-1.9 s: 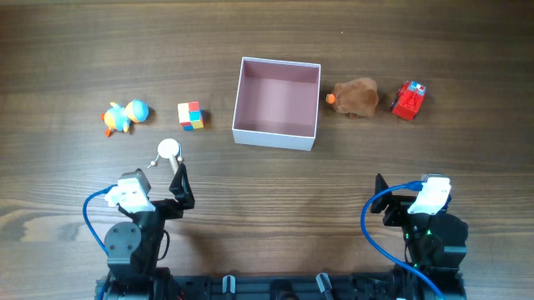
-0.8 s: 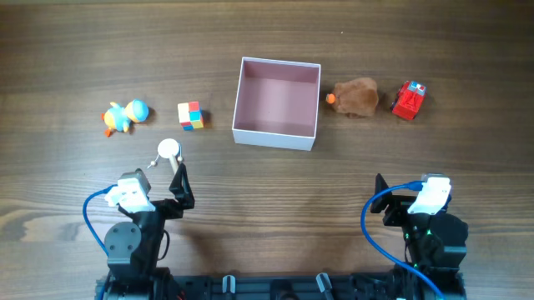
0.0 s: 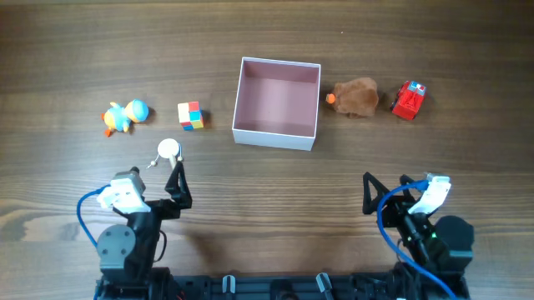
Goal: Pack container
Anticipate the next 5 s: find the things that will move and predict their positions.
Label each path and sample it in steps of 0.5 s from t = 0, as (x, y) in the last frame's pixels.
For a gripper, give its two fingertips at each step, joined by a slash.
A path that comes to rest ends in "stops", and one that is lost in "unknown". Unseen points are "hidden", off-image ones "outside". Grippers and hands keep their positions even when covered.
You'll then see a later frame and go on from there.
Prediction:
brown plush animal: (354, 97) (354, 97) (354, 97) (354, 97) (354, 97) (354, 98) (356, 100) (343, 92) (273, 80) (264, 85) (268, 86)
robot's left gripper: (137, 168)/(178, 164) (130, 131)/(173, 119) (144, 115)/(185, 103) (148, 125)/(188, 112) stops
robot's right gripper: (367, 175)/(401, 176) (376, 144)/(415, 153) (371, 121)/(409, 132) (363, 95)/(402, 99) (347, 82)/(386, 84) (351, 96)/(371, 97) (360, 101)/(362, 102) (357, 76)/(359, 76) (278, 89)/(281, 90) (259, 87)/(271, 89) (264, 87)/(280, 89)

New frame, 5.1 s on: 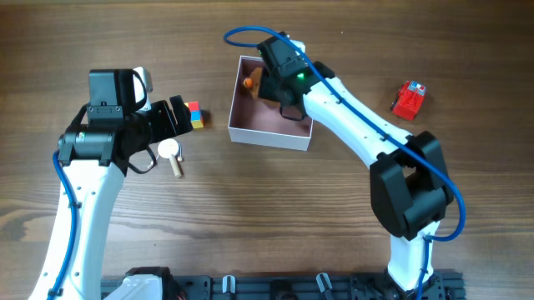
red toy truck: (409, 100) (409, 100) (409, 100) (409, 100) (409, 100) (409, 104) (347, 96) hidden hidden hidden (301, 95)
robot's right gripper: (269, 84)/(284, 87) (259, 78)/(285, 83) (278, 75)/(314, 79) (411, 75)/(451, 84) (396, 103)/(417, 115) (399, 107)/(414, 116) (340, 82)/(360, 86) (284, 108)/(302, 112) (289, 102)/(306, 106) (285, 96)/(314, 98) (263, 91)/(292, 90)

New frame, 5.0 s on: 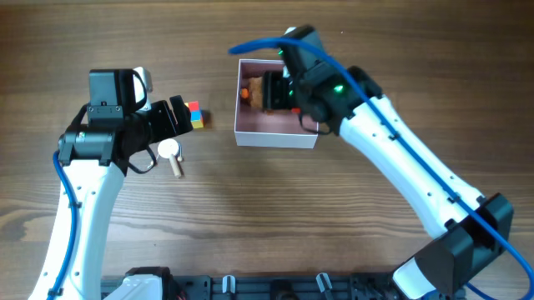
multicolored puzzle cube: (191, 116) (191, 116) (191, 116) (191, 116) (191, 116) (191, 116) (191, 116) (192, 117) hidden (298, 119) (304, 123)
robot's left gripper: (148, 125)/(188, 112) (148, 124)/(189, 112) (151, 103)/(193, 94) (177, 107)/(211, 105) (172, 110)/(204, 106) (179, 108)/(201, 105) (180, 112)/(202, 109) (180, 117)/(198, 115) (239, 71)/(260, 74) (288, 105)/(306, 108) (294, 116)/(319, 120)
robot's right gripper: (263, 91)/(292, 90) (384, 70)/(430, 87) (438, 100)/(489, 125) (426, 95)/(475, 118) (416, 95)/(463, 116) stops

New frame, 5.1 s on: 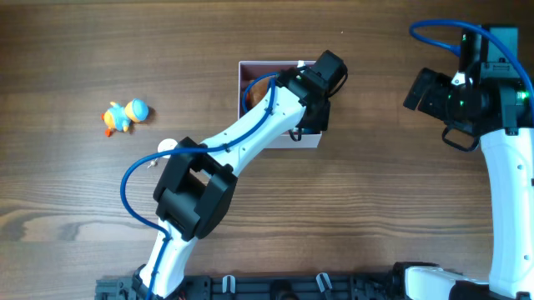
robot's left gripper: (292, 116)/(319, 120) (223, 87)/(264, 88) (101, 108)/(130, 91) (132, 122)/(156, 108) (137, 123)/(162, 111) (131, 120)/(156, 110) (129, 106)/(151, 96) (133, 108)/(150, 102) (136, 106)/(139, 105) (190, 84)/(193, 84) (269, 103)/(271, 103)

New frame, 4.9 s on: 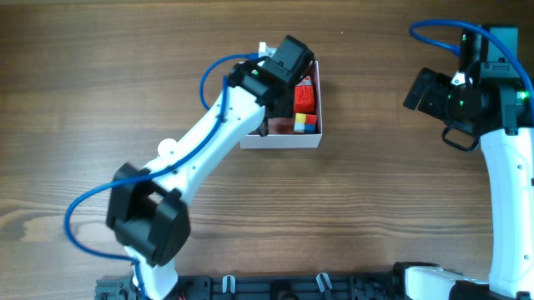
robot's left gripper: (267, 100)/(269, 101) (270, 115)/(273, 115) (263, 116)/(280, 115) (267, 122)/(272, 121) (254, 120)/(283, 118) (195, 108)/(238, 108) (162, 150)/(194, 140) (169, 175)/(193, 164) (176, 172)/(185, 168) (178, 173)/(180, 172) (224, 94)/(226, 93)

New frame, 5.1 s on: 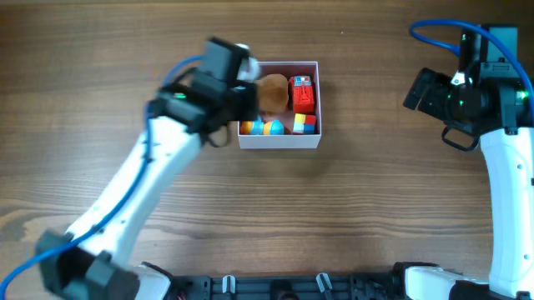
robot's left gripper: (248, 99)/(250, 99) (284, 123)/(286, 123) (272, 125)/(292, 129) (158, 83)/(206, 76) (60, 103)/(106, 74) stops
robot's right gripper: (415, 94)/(462, 115) (415, 94)/(462, 115) (415, 94)/(462, 115) (415, 95)/(462, 115) (415, 95)/(462, 115) (439, 94)/(492, 116) (421, 137)/(476, 143) (391, 170)/(436, 173) (383, 178)/(426, 179) stops

